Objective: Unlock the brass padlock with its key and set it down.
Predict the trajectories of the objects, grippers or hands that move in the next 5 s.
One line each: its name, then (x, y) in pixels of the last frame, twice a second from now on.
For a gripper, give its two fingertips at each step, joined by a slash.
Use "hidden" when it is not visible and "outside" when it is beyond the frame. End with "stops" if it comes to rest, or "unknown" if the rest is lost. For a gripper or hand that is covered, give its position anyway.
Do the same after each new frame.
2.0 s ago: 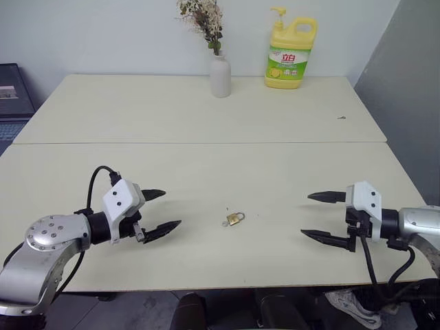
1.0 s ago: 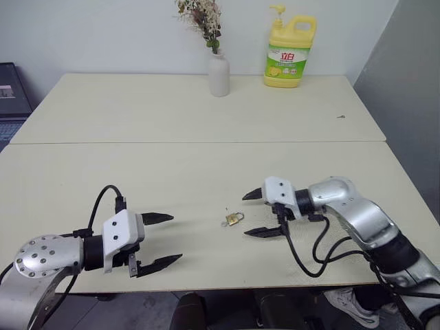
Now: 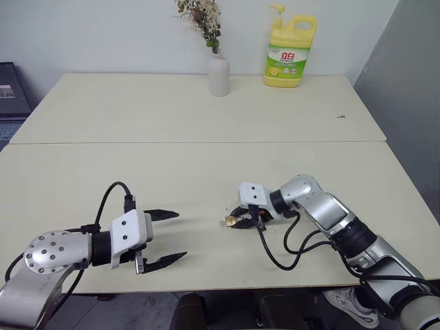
brass padlock: (234, 221) (246, 216) (288, 196) (281, 175) (269, 177) stops
small silver padlock key: (223, 223) (234, 217) (276, 192) (268, 173) (255, 177) stops
left gripper: (179, 214)/(187, 252) (189, 202)/(198, 238) (210, 176)/(219, 206) (235, 166)/(242, 197) (246, 161)/(253, 188) (251, 168)/(255, 183) (256, 175)/(257, 177) (257, 173)/(257, 176) (255, 170)/(257, 179) (250, 167)/(255, 189) (257, 165)/(264, 183)
right gripper: (230, 216)/(231, 226) (242, 211)/(243, 221) (285, 188)/(283, 199) (280, 168)/(277, 180) (267, 169)/(265, 182) stops

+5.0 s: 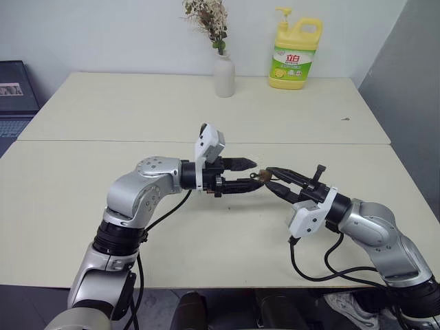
brass padlock: (268, 177) (267, 177) (267, 175) (264, 174) (262, 178) (261, 183) (260, 187) (260, 190) (258, 192) (252, 197) (247, 203)
left gripper: (257, 165)/(264, 183) (263, 167)/(267, 179) (262, 170)/(266, 178) (259, 171)/(263, 177) (257, 175)/(261, 181) (257, 179)/(261, 186) (257, 183)/(259, 190) (257, 185)/(260, 193) (254, 188)/(258, 195) (249, 193)/(252, 199) (244, 198)/(247, 203)
right gripper: (266, 168)/(264, 182) (265, 169)/(263, 184) (277, 165)/(271, 187) (292, 173)/(284, 196) (275, 178)/(273, 186) (267, 180)/(268, 183) (265, 182)/(266, 185) (264, 187)/(265, 189) (266, 189)/(265, 196) (270, 190)/(267, 211) (275, 192)/(269, 226)

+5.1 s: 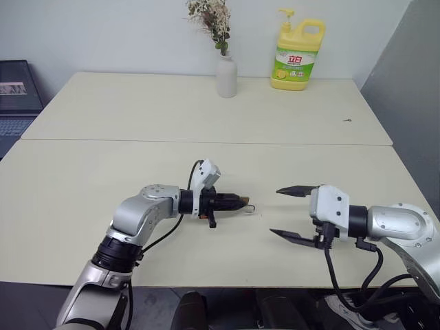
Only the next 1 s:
left gripper: (243, 199)/(246, 204) (242, 201)/(245, 206) (224, 184)/(235, 205)

